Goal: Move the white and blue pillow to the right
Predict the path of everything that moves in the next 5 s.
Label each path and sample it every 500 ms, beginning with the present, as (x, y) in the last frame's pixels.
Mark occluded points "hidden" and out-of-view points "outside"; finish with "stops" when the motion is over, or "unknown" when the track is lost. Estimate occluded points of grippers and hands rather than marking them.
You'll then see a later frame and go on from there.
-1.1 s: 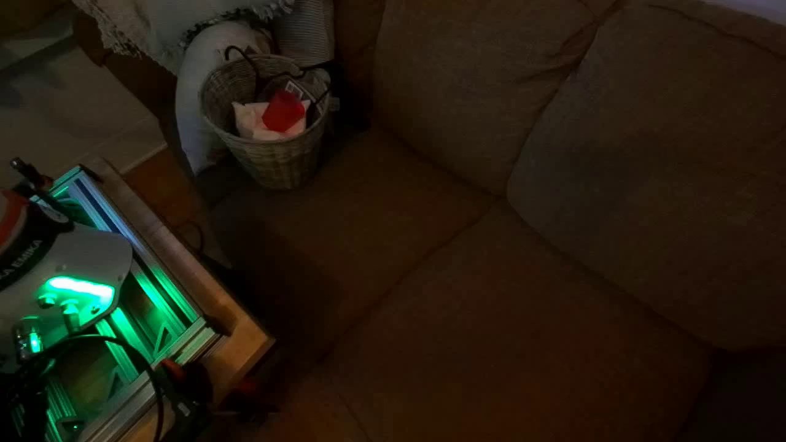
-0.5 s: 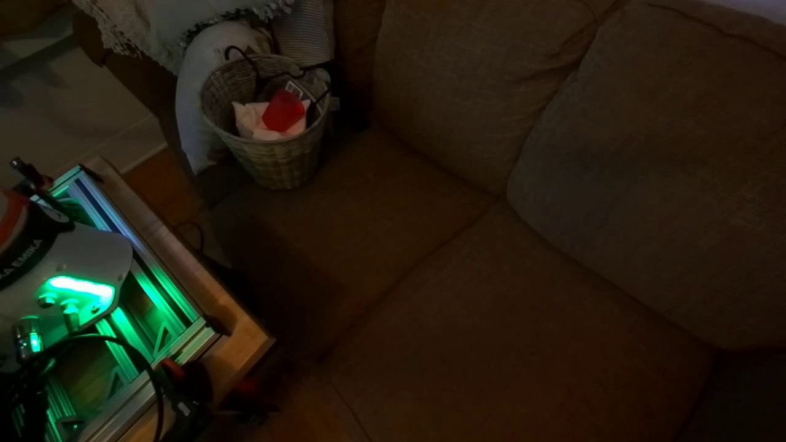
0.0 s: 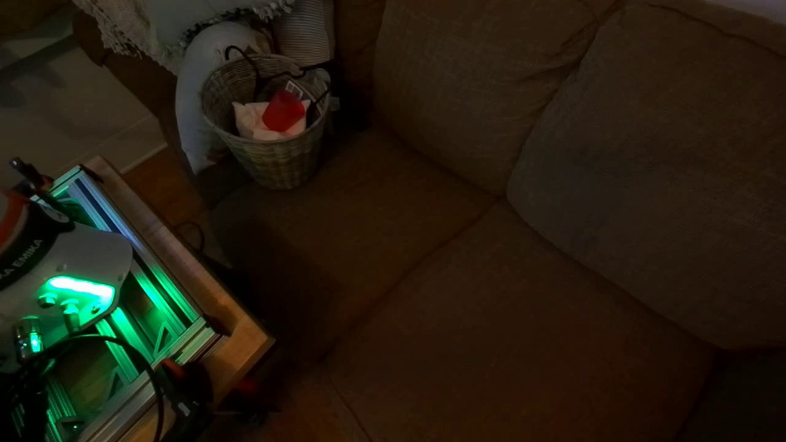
white and blue fringed pillow: (211, 10) (211, 10) (211, 10) (211, 10) (211, 10) (211, 10) (211, 9) (206, 6) (194, 0) (188, 0) (196, 0)

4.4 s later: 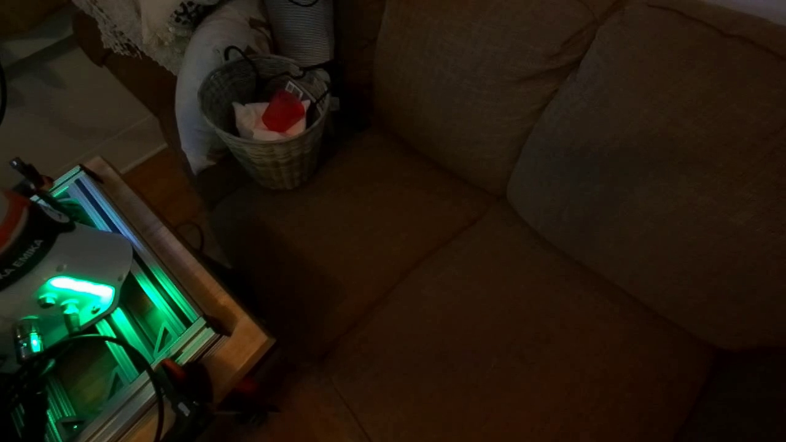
white and blue fringed pillow: (187, 0) (195, 0) (203, 0) (231, 0) (289, 0) (379, 0) (451, 0) (416, 9) (400, 48) (401, 101) (402, 154)

